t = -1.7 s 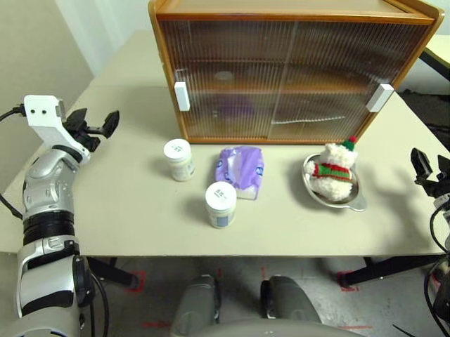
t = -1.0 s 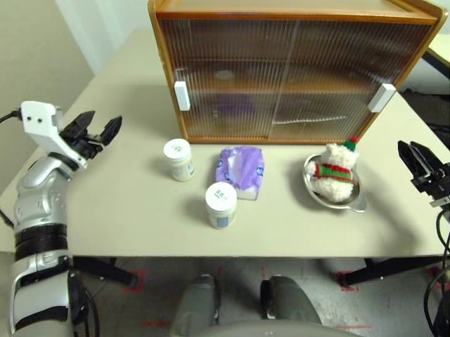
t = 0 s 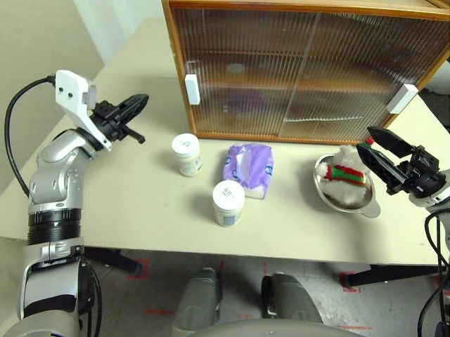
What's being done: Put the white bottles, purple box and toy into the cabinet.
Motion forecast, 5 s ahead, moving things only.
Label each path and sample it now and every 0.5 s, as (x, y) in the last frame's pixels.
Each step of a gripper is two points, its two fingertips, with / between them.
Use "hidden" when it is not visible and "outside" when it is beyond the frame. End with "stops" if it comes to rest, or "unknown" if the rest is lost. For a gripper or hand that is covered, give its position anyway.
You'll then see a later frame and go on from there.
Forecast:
ribbed glass sliding door: (241, 74) (243, 73) (246, 73) (249, 73) (252, 73) (252, 73) (253, 73) (279, 74) (302, 74) (321, 74) (335, 75)
white plastic bottle: (187, 154) (189, 154) (191, 153) (193, 152) (196, 152) (196, 152) (196, 152) (196, 152) (193, 152) (186, 154) (185, 154)
left gripper: (146, 94)/(148, 96) (168, 86)/(170, 89) (182, 82)/(185, 85) (186, 82)/(189, 85) (189, 81)/(192, 84) (190, 80)/(193, 83) (197, 84)/(199, 88) (218, 85)/(220, 88) (237, 84)/(240, 87) (255, 83)/(257, 86) (268, 83)/(271, 86)
right gripper: (356, 145)/(368, 127) (343, 144)/(354, 124) (333, 144)/(344, 121) (326, 142)/(337, 119) (319, 139)/(329, 117) (315, 141)/(324, 118) (316, 141)/(326, 119) (320, 141)/(330, 120) (333, 137)/(345, 117) (353, 129)/(368, 112) (346, 134)/(359, 116)

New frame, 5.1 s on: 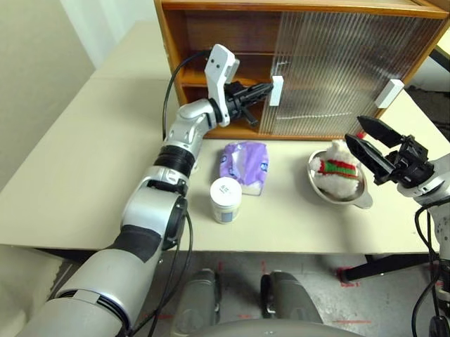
ribbed glass sliding door: (337, 75) (332, 74) (338, 74) (350, 76) (353, 77) (350, 76) (347, 76) (345, 75) (351, 75) (357, 74) (360, 72)
white plastic bottle: (185, 154) (179, 155) (182, 154) (189, 152) (191, 152) (191, 152) (192, 147) (197, 128) (212, 116) (225, 105) (229, 105)
white plastic bottle: (226, 200) (222, 200) (224, 200) (230, 199) (231, 199) (230, 200) (228, 200) (227, 200) (230, 199) (233, 199) (235, 197)
purple tissue pack: (244, 168) (239, 167) (242, 167) (249, 168) (250, 168) (249, 168) (247, 168) (246, 168) (249, 168) (252, 167) (253, 166)
left gripper: (271, 83)/(274, 86) (243, 81)/(253, 90) (178, 87)/(198, 105) (157, 121)/(178, 143) (173, 147)/(194, 166) (183, 155)/(202, 170) (189, 151)/(205, 164) (194, 134)/(211, 145) (206, 121)/(224, 131) (216, 110)/(234, 119) (220, 110)/(238, 119)
right gripper: (345, 135)/(357, 117) (343, 134)/(355, 116) (323, 143)/(332, 123) (308, 149)/(315, 126) (310, 148)/(317, 123) (312, 149)/(321, 123) (313, 152)/(322, 127) (315, 151)/(325, 127) (310, 153)/(320, 128) (307, 154)/(316, 129) (306, 149)/(318, 126)

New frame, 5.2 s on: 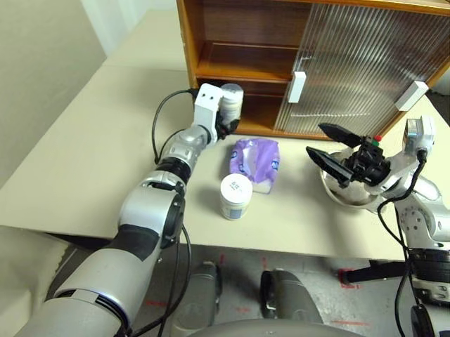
ribbed glass sliding door: (361, 72) (357, 71) (351, 70) (342, 68) (345, 68) (347, 69) (343, 69) (338, 68) (333, 67) (326, 66) (321, 65)
white plastic bottle: (231, 105) (234, 107) (233, 106) (229, 103) (233, 104) (236, 104) (234, 104) (231, 104) (236, 103) (242, 102) (246, 102)
white plastic bottle: (236, 197) (233, 197) (230, 198) (225, 198) (226, 197) (228, 197) (226, 196) (224, 196) (221, 197) (217, 197) (214, 198)
purple tissue pack: (254, 165) (251, 165) (247, 164) (243, 164) (244, 164) (245, 164) (243, 164) (241, 164) (238, 164) (234, 164) (231, 164)
left gripper: (221, 110)/(240, 119) (225, 112)/(243, 121) (223, 111)/(241, 120) (214, 107)/(243, 119) (217, 107)/(244, 118) (219, 114)/(245, 124) (218, 110)/(234, 117) (219, 106)/(221, 108) (225, 103)/(228, 106) (231, 103)/(233, 105) (231, 104)/(235, 108)
right gripper: (306, 147)/(319, 124) (302, 145)/(315, 124) (297, 148)/(310, 129) (294, 152)/(305, 133) (291, 151)/(302, 131) (290, 150)/(300, 130) (289, 149)/(300, 129) (288, 147)/(299, 128) (290, 149)/(301, 130) (292, 151)/(304, 132) (294, 153)/(305, 133)

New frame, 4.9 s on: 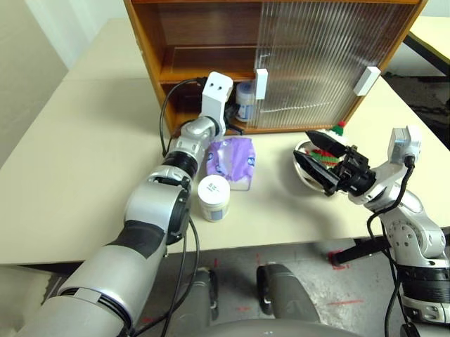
ribbed glass sliding door: (321, 65) (321, 66) (337, 69) (352, 73) (351, 74) (347, 75) (351, 74) (350, 73) (343, 71) (340, 64) (337, 58)
white plastic bottle: (246, 102) (247, 103) (259, 104) (270, 105) (270, 106) (266, 107) (269, 107) (268, 106) (262, 105) (259, 100) (255, 96)
white plastic bottle: (214, 198) (214, 198) (223, 196) (232, 193) (233, 194) (229, 197) (219, 145) (225, 114) (227, 107) (223, 102) (226, 97)
purple tissue pack: (231, 164) (231, 164) (241, 163) (250, 164) (251, 165) (247, 166) (250, 166) (249, 166) (244, 165) (241, 163) (238, 160)
left gripper: (236, 103)/(239, 105) (208, 111)/(218, 121) (191, 154)/(198, 180) (206, 186)/(208, 220) (221, 189)/(225, 218) (229, 193)/(234, 219) (218, 145)/(227, 164) (219, 118)/(234, 130) (219, 111)/(236, 121) (216, 106)/(233, 115) (218, 102)/(235, 111)
right gripper: (293, 151)/(306, 131) (295, 163)/(302, 139) (296, 179)/(295, 149) (295, 184)/(289, 152) (295, 183)/(291, 151) (295, 182)/(292, 150) (277, 173)/(281, 143) (265, 168)/(275, 140) (264, 158)/(279, 134) (260, 153)/(279, 128) (259, 154)/(281, 129)

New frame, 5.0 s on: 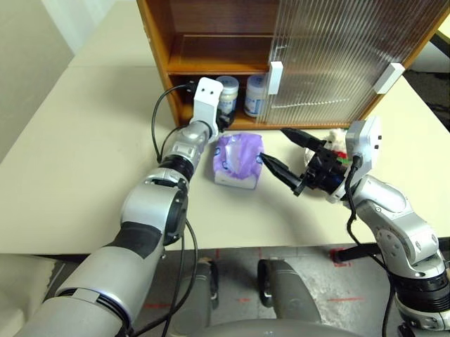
ribbed glass sliding door: (337, 58) (331, 55) (333, 54) (341, 55) (346, 57) (338, 63) (327, 70) (328, 74) (332, 78) stops
white plastic bottle: (255, 96) (250, 94) (250, 93) (257, 94) (261, 95) (258, 99) (252, 105) (253, 108) stops
white plastic bottle: (226, 97) (219, 96) (224, 95) (233, 95) (237, 96) (234, 101) (228, 107) (231, 109) stops
purple tissue pack: (238, 160) (233, 159) (233, 159) (237, 166) (240, 166) (245, 168) (244, 166) (237, 123) (229, 72) (225, 59) (223, 59)
left gripper: (218, 102)/(235, 111) (207, 100)/(236, 112) (209, 103)/(238, 112) (196, 121)/(219, 129) (214, 138)/(213, 145) (232, 153)/(225, 165) (229, 155)/(226, 162) (219, 115)/(218, 122) (209, 66)/(210, 73) (208, 55)/(209, 61) (212, 42)/(212, 60)
right gripper: (259, 154)/(281, 129) (268, 156)/(289, 131) (268, 152)/(288, 127) (269, 144)/(287, 120) (283, 148)/(300, 123) (293, 145)/(312, 121) (300, 135)/(321, 111) (294, 133)/(315, 108) (284, 134)/(305, 109) (274, 131)/(296, 106) (270, 133)/(295, 106)

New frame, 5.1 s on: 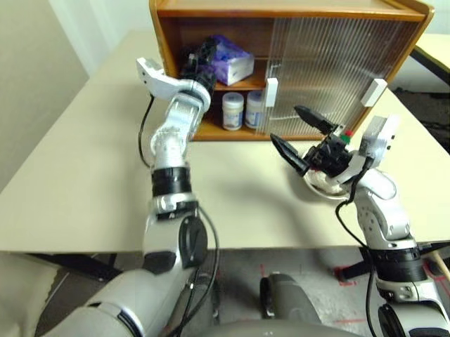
ribbed glass sliding door: (328, 77) (332, 77) (318, 75) (308, 74) (302, 73) (305, 74) (307, 74) (304, 73) (300, 74) (307, 74) (307, 74)
white plastic bottle: (255, 110) (257, 110) (247, 109) (239, 109) (235, 108) (238, 110) stops
white plastic bottle: (233, 111) (236, 110) (226, 111) (217, 112) (213, 112) (217, 113) (217, 112) (217, 111) (214, 111) hidden (217, 112)
purple tissue pack: (224, 60) (227, 60) (215, 60) (207, 52) (202, 58) (207, 59) stops
left gripper: (214, 39)/(214, 62) (234, 96)/(237, 99) (226, 81)/(230, 84) (221, 67)/(225, 69) (226, 94)/(229, 97) (259, 94)/(262, 98) (265, 89)/(268, 92) (246, 84)/(249, 87) (239, 80)/(242, 82) (264, 82)/(266, 85) (267, 86)/(270, 88)
right gripper: (270, 134)/(295, 107) (262, 138)/(283, 111) (266, 137)/(288, 110) (269, 138)/(292, 112) (271, 140)/(294, 114) (275, 139)/(297, 113) (278, 138)/(302, 112) (281, 141)/(303, 117) (283, 141)/(304, 116) stops

